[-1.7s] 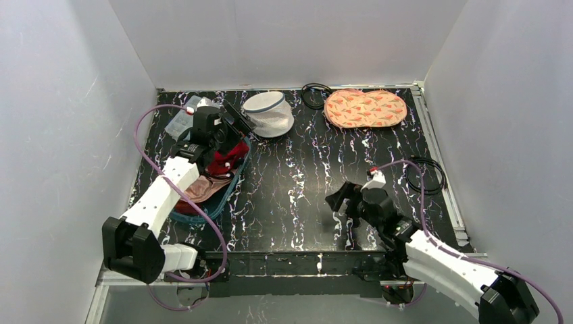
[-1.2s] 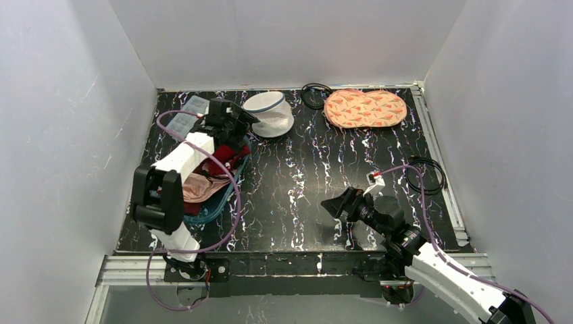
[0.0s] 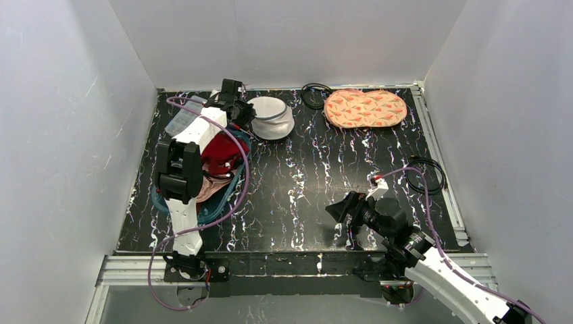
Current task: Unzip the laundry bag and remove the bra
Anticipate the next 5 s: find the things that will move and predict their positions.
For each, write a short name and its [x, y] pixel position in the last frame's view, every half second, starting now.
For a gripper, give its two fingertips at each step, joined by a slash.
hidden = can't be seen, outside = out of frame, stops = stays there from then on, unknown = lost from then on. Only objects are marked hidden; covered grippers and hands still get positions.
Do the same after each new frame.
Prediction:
white mesh laundry bag: [271, 118] [273, 165] [277, 202] [294, 200] [303, 198] [306, 199] [308, 200] [310, 202] [309, 219] [315, 229] [313, 233]
robot's left gripper: [254, 116]/[254, 115] [269, 132]/[269, 131] [278, 193]/[279, 192] [293, 181]/[294, 180] [296, 198]/[297, 197] [295, 202]/[296, 201] [299, 202]/[300, 201] [264, 207]/[290, 203] [273, 192]/[294, 210] [281, 203]/[297, 225] [288, 208]/[300, 230]
robot's right gripper: [327, 207]/[343, 208] [334, 182]/[353, 182] [330, 194]/[344, 197] [333, 194]/[346, 198] [332, 200]/[345, 205] [331, 206]/[341, 216] [325, 211]/[328, 215] [330, 205]/[330, 205] [327, 215]/[327, 215] [328, 224]/[328, 224] [325, 228]/[325, 228]

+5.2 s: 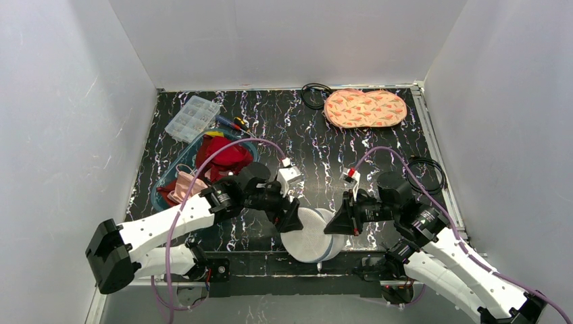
white mesh laundry bag: [312, 235] [303, 218] [296, 204] [294, 200] [295, 199] [299, 197] [302, 196] [302, 196] [293, 195] [283, 195] [288, 193]
robot's left gripper: [293, 210]/[303, 227] [293, 216]/[294, 217] [285, 200]/[286, 200] [283, 197]/[284, 196] [285, 198]/[286, 197] [278, 208]/[291, 196] [288, 212]/[298, 203] [292, 202]/[293, 201] [280, 196]/[281, 194] [280, 193]/[280, 192] [284, 189]/[284, 188]
robot's right gripper: [324, 229]/[324, 229] [320, 225]/[327, 216] [328, 204]/[341, 203] [317, 200]/[325, 207] [315, 200]/[316, 201] [320, 197]/[320, 197] [319, 196]/[319, 196] [320, 198]/[320, 198] [319, 198]/[330, 196] [312, 201]/[317, 195] [310, 205]/[313, 199]

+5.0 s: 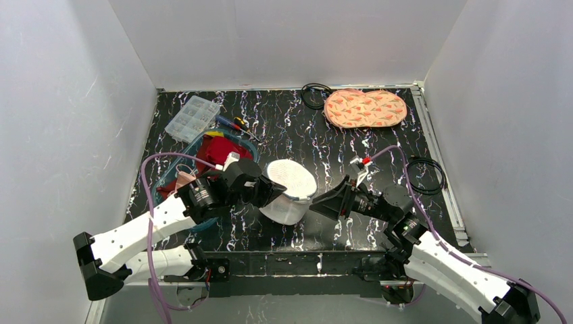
white mesh laundry bag: [288, 192] [290, 191] [291, 191] [291, 187] [291, 185] [291, 185] [291, 185] [298, 185] [305, 185] [315, 187] [319, 189]
robot's left gripper: [284, 189]/[285, 187] [285, 187]/[286, 185] [286, 187]/[287, 185] [286, 183]/[286, 182] [286, 180]/[286, 179] [286, 180]/[286, 179] [285, 180]/[286, 179] [285, 180]/[286, 179] [287, 180]/[288, 179] [303, 188]/[305, 188] [290, 196]/[307, 189]
robot's right gripper: [310, 205]/[312, 200] [308, 203]/[310, 198] [307, 202]/[309, 198] [309, 205]/[310, 197] [308, 202]/[307, 195] [309, 200]/[309, 194] [309, 197]/[309, 194] [309, 196]/[309, 196] [314, 196]/[314, 196] [327, 210]/[327, 210] [326, 214]/[326, 214]

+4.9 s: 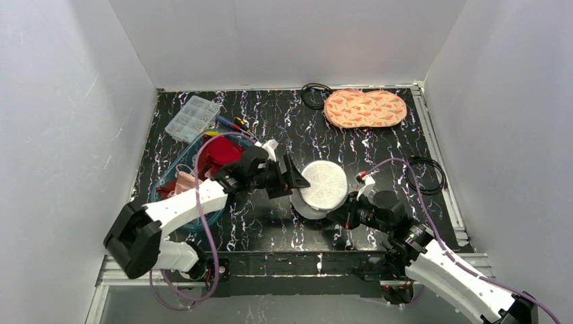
white mesh laundry bag: [320, 190] [314, 187] [312, 191] [310, 191] [307, 191] [307, 189] [309, 187] [306, 187] [306, 187] [306, 190] [310, 191]
robot's left gripper: [293, 192]/[310, 185] [295, 215]/[311, 208] [294, 206]/[305, 198] [294, 201]/[296, 200] [290, 195]/[291, 194] [297, 181]/[298, 180] [279, 196]/[294, 189] [279, 206]/[293, 197] [288, 200]/[294, 195] [291, 194]/[292, 194] [294, 186]/[295, 186]
robot's right gripper: [327, 214]/[327, 214] [318, 208]/[318, 208] [308, 216]/[308, 216] [307, 217]/[307, 217] [320, 210]/[320, 210] [319, 213]/[319, 213] [309, 212]/[309, 212] [298, 215]/[298, 215] [297, 212]/[297, 212] [305, 212]/[305, 212] [316, 215]/[316, 215]

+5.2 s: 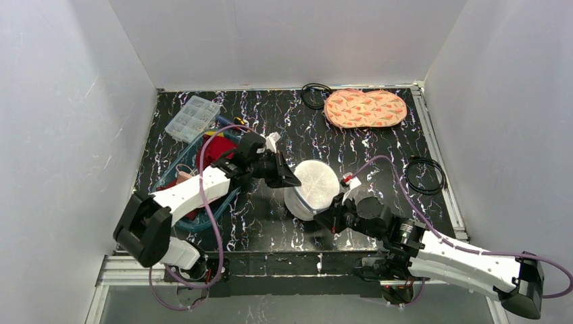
white mesh laundry bag: [312, 191] [311, 191] [309, 192] [310, 194] [310, 196] [305, 199] [300, 199] [295, 200] [295, 203] [297, 201] [298, 199]
robot's left gripper: [299, 184]/[300, 183] [276, 201]/[289, 194] [284, 214]/[297, 205] [290, 202]/[293, 199] [292, 199]/[293, 198] [293, 195]/[294, 194] [276, 210]/[291, 202] [276, 224]/[292, 214] [279, 214]/[287, 208] [282, 208]/[283, 207] [285, 199]/[286, 199]
robot's right gripper: [314, 216]/[314, 216] [304, 216]/[304, 216] [298, 216]/[298, 216] [298, 216]/[298, 216] [309, 215]/[309, 215] [323, 215]/[323, 215] [314, 218]/[314, 218] [295, 222]/[295, 222] [288, 226]/[288, 226] [297, 223]/[297, 223] [315, 220]/[315, 220]

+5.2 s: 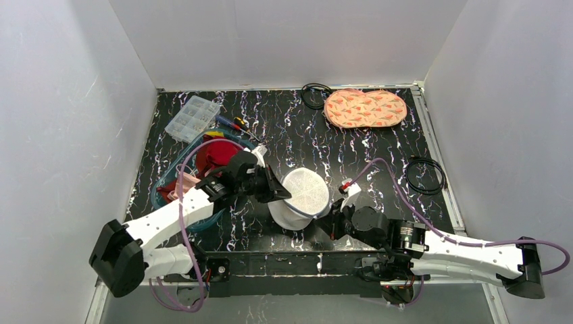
robot's left gripper: [289, 196]/[290, 195] [275, 205]/[289, 199] [281, 219]/[294, 211] [276, 216]/[286, 209] [281, 210]/[282, 209] [283, 201]/[284, 200] [288, 197]/[293, 195] [278, 214]/[292, 207] [281, 219]/[296, 210] [280, 209]/[287, 204] [282, 203]/[282, 203]
robot's right gripper: [315, 220]/[315, 220] [308, 225]/[308, 225] [294, 222]/[294, 222] [290, 221]/[290, 221] [292, 222]/[292, 222] [311, 220]/[311, 220] [315, 222]/[315, 222] [305, 224]/[305, 224] [293, 220]/[293, 220] stops

